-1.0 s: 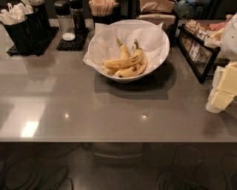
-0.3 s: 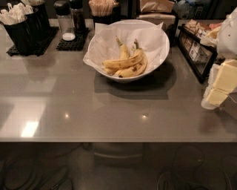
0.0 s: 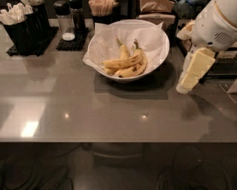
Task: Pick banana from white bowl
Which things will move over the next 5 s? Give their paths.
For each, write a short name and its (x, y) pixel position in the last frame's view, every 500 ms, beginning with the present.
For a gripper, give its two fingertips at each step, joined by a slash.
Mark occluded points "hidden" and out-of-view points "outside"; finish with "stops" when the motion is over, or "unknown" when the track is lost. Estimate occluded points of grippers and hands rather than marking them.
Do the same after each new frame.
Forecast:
robot gripper with yellow fingers: (181, 91)/(181, 85) (158, 79)/(157, 73) (146, 74)/(145, 67) (139, 73)/(139, 65) (133, 70)/(134, 58) (128, 64)/(128, 52) (124, 63)/(125, 52) (121, 66)/(123, 55) (118, 69)/(120, 58) (120, 68)/(121, 60) (120, 68)/(122, 60)

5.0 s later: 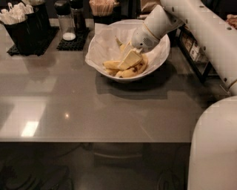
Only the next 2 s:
spotted yellow banana: (124, 64) (127, 59) (134, 56) (144, 63) (157, 77)
robot gripper with yellow fingers: (120, 68)/(122, 60) (127, 63)/(129, 55) (136, 61)/(138, 51) (145, 72)/(149, 59) (156, 88)/(162, 75)

